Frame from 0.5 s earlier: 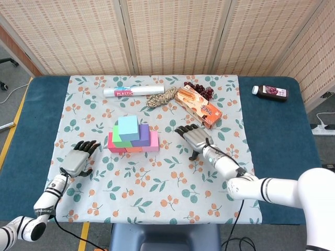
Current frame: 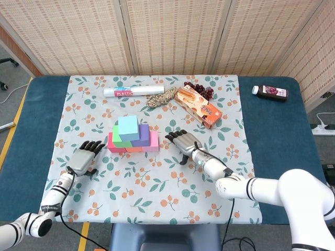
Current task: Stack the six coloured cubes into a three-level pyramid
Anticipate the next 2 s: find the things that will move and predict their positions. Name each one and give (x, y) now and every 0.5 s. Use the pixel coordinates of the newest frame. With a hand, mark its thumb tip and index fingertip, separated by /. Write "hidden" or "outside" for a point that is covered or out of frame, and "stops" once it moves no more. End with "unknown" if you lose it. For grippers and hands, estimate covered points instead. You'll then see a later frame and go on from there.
left robot hand: (96, 170)/(105, 144) (100, 170)/(107, 145) (101, 170)/(109, 146) (95, 169)/(103, 144) (63, 168)/(64, 139)
right robot hand: (180, 164)/(165, 136) (175, 164)/(161, 137) (173, 165)/(159, 138) (179, 162)/(165, 134) (216, 153)/(208, 120)

